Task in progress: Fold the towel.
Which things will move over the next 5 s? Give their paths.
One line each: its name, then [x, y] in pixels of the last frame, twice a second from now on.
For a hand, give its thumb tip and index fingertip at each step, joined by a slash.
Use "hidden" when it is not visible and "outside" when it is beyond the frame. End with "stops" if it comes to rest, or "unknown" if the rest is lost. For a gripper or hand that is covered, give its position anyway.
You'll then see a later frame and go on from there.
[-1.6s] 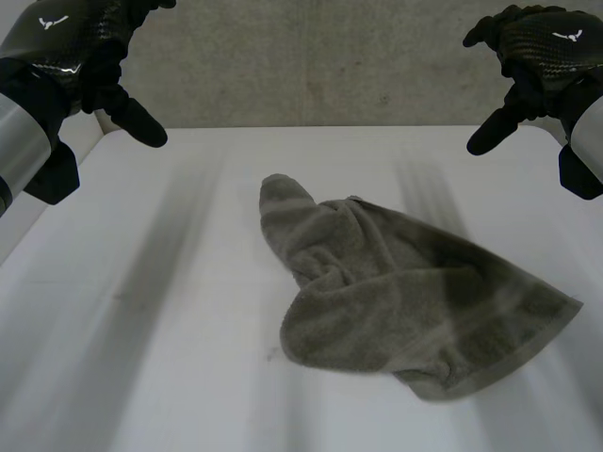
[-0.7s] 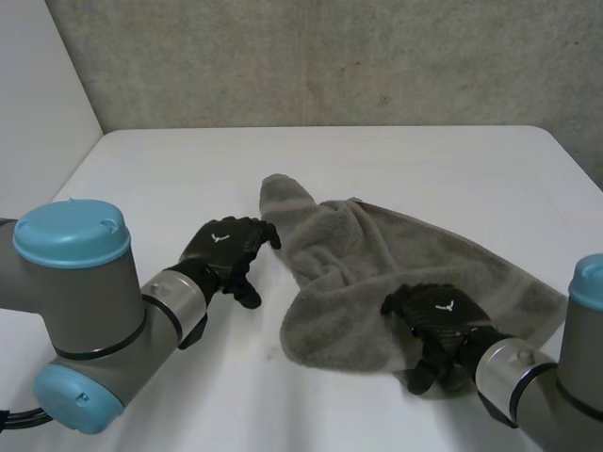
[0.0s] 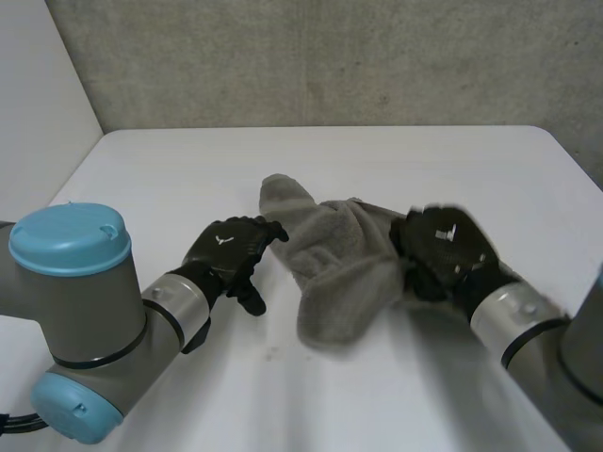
gray towel: [379, 260] [415, 233] [452, 205] [450, 197] [361, 206] [331, 254] [325, 287] [325, 287] [334, 292] [334, 179] [331, 182]
left robot hand: [259, 311]/[285, 238] [294, 292]/[311, 220] [330, 273]/[337, 202] [323, 248]/[331, 208] [218, 165]/[233, 134] [213, 218]/[235, 176] [216, 280]/[238, 235] [184, 299]/[196, 268] [162, 302]/[173, 277] [143, 157]/[154, 129] [152, 183]/[163, 156]
right robot hand: [416, 288]/[399, 252] [435, 199]/[422, 164] [454, 109]/[446, 75] [454, 90]/[454, 53] [444, 132]/[436, 100] [431, 206]/[421, 182] [426, 254]/[415, 236] [431, 257]/[419, 239] [461, 274]/[445, 255] [495, 137]/[483, 113] [479, 160]/[466, 140]

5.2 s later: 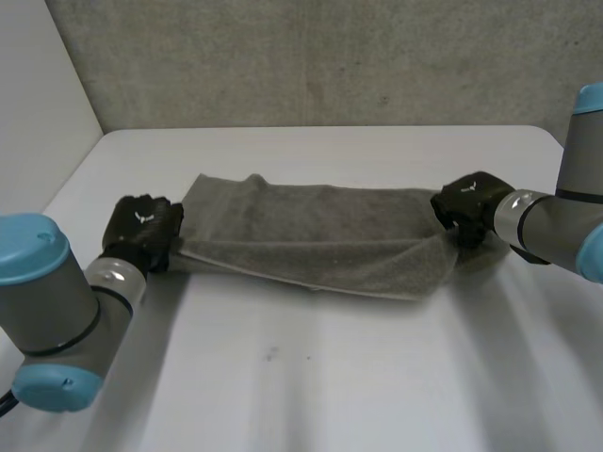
gray towel: [332, 235] [336, 235] [339, 235] [339, 235] [334, 228] [331, 224] [328, 221] [330, 221] [339, 214] [342, 217] [343, 223]
left robot hand: [164, 264]/[176, 237] [169, 236]/[181, 208] [174, 216]/[186, 185] [176, 218]/[188, 187] [174, 193]/[186, 162] [172, 178]/[182, 148] [171, 179]/[181, 149] [175, 205]/[186, 177] [193, 197]/[204, 171] [186, 212]/[198, 186] [172, 236]/[184, 209]
right robot hand: [462, 242]/[446, 225] [465, 274]/[454, 259] [463, 308]/[455, 293] [407, 310]/[384, 258] [364, 307]/[347, 243] [360, 302]/[353, 255] [383, 285]/[376, 254] [448, 218]/[436, 195] [476, 172]/[465, 152] [485, 204]/[468, 174] [492, 252]/[468, 209]

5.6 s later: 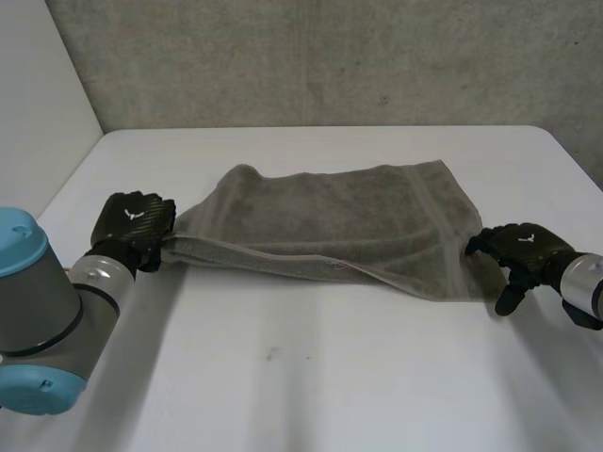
gray towel: [344, 230] [344, 230] [344, 229] [349, 243] [349, 251] [349, 258] [349, 257] [349, 256] [349, 256] [392, 261] [416, 266]
left robot hand: [155, 265]/[169, 236] [159, 267]/[172, 238] [160, 270]/[173, 241] [158, 286]/[174, 258] [181, 253]/[198, 222] [196, 228]/[215, 194] [185, 236]/[204, 201] [173, 245]/[193, 208] [170, 262]/[189, 224] [169, 273]/[188, 234] [166, 260]/[188, 215]
right robot hand: [501, 310]/[468, 251] [497, 301]/[478, 263] [502, 276]/[494, 250] [544, 263]/[538, 240] [530, 245]/[526, 225] [519, 233]/[515, 213] [520, 247]/[509, 216] [521, 262]/[503, 219] [523, 280]/[509, 250] outside outside

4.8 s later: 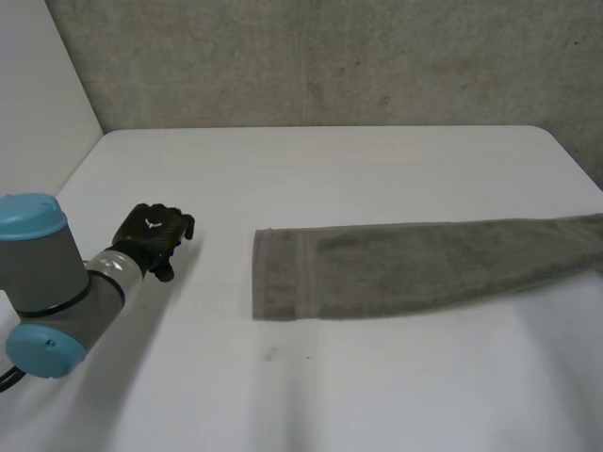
gray towel: [438, 266] [382, 266] [356, 270] [347, 272] [328, 274] [317, 274] [316, 273] [316, 273] [316, 273] hidden hidden
left robot hand: [168, 277]/[188, 237] [164, 234]/[188, 182] [230, 251]/[254, 200] [270, 265]/[290, 205] [240, 234]/[259, 152] [234, 242]/[248, 152] [273, 306]/[289, 225] [176, 180]/[186, 60] [185, 165]/[195, 37] [194, 168]/[206, 38] [196, 167]/[208, 34]
right robot hand: outside [347, 224]/[323, 196] [343, 308]/[314, 264] [429, 279]/[405, 229] [374, 255]/[347, 207] [340, 292]/[305, 221] [365, 300]/[341, 236] [469, 164]/[461, 68] [464, 169]/[454, 71] [461, 174]/[448, 75] [465, 168]/[453, 67]

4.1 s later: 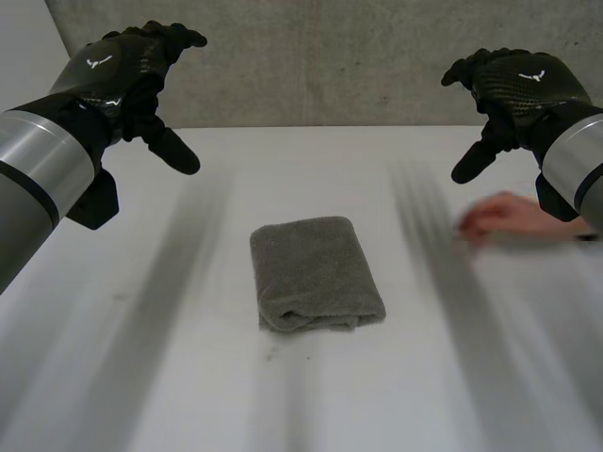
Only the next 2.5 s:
left robot hand: [193, 169]/[204, 41] [194, 168]/[206, 37] [196, 167]/[209, 33] [195, 166]/[209, 30] [187, 166]/[200, 32] [182, 166]/[195, 33]
right robot hand: [457, 178]/[445, 82] [462, 173]/[449, 74] [466, 167]/[454, 66] [470, 163]/[458, 59] stops

